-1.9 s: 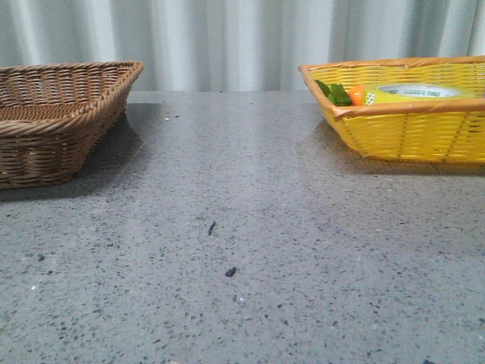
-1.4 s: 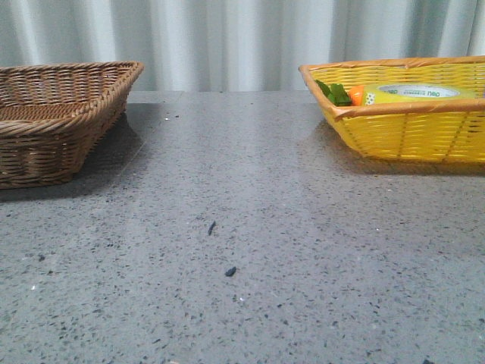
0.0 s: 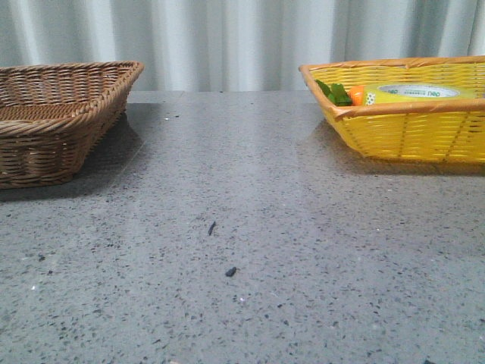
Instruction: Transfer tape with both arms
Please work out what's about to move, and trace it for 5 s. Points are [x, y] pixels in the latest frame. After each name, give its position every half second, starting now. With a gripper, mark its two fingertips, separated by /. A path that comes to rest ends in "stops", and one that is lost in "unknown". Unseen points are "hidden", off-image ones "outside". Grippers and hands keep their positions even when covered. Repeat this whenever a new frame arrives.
yellow tape roll: [420, 111] [420, 111] [420, 111] [420, 111] [420, 111] [420, 111] [423, 112] [433, 85] hidden hidden [229, 65]
right gripper: outside outside outside outside outside [370, 66]/[420, 83] [369, 90]/[411, 97] [381, 73]/[410, 73] outside outside [175, 39]/[200, 38]

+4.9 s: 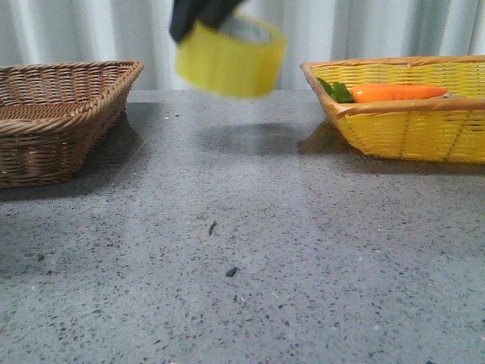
yellow tape roll: [230, 55] [226, 105] [227, 135] [236, 136] [236, 136] [236, 136] [235, 131] [233, 124] hidden hidden hidden
left gripper: outside outside outside outside [171, 27]/[212, 13] [173, 104]/[226, 93] [180, 122]/[220, 114] [184, 121]/[208, 115] outside outside outside

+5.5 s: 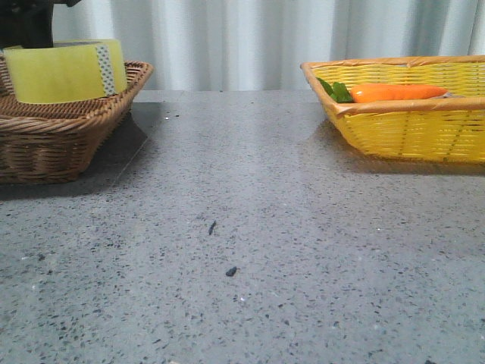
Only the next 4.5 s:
yellow tape roll: [66, 71] [58, 93] [55, 102] stops

